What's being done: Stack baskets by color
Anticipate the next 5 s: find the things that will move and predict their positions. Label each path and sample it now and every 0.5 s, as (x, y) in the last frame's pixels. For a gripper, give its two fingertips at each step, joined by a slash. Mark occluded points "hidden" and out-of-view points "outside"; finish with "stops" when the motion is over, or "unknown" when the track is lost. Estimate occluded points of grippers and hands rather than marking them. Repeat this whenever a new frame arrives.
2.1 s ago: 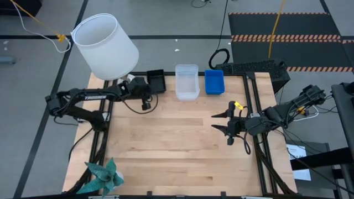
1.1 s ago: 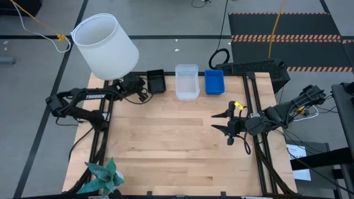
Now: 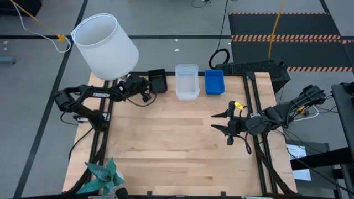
robot's left gripper: (148, 84)/(149, 84) (152, 86)/(152, 86) (160, 98)/(160, 98) (158, 95)/(158, 95) (154, 92)/(154, 93) (155, 99)/(155, 99) (154, 104)/(154, 105) (149, 102)/(149, 103) (147, 110)/(147, 110) (145, 113)/(145, 113) (145, 113)/(145, 113)
robot's right gripper: (211, 124)/(212, 116) (211, 124)/(212, 116) (211, 124)/(212, 116) (211, 124)/(212, 116) (211, 124)/(212, 116) (211, 124)/(212, 116) (214, 120)/(214, 114) (222, 116)/(222, 116) (220, 118)/(220, 118) (218, 122)/(218, 122) (220, 124)/(220, 124)

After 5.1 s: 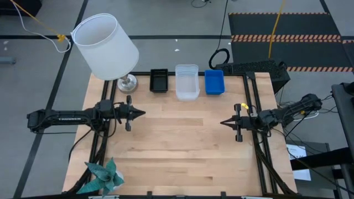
robot's left gripper: (145, 113)/(145, 113) (145, 112)/(145, 113) (145, 113)/(145, 113) (142, 110)/(142, 110) (140, 111)/(140, 111) (139, 110)/(139, 110) (139, 109)/(139, 110) (139, 110)/(139, 110) (139, 111)/(139, 111) (141, 117)/(141, 117) (139, 119)/(139, 119)
robot's right gripper: (220, 123)/(220, 123) (224, 127)/(224, 127) (226, 122)/(226, 122) (226, 123)/(226, 123) (224, 120)/(224, 120) (223, 117)/(223, 117) (222, 113)/(222, 113) stops

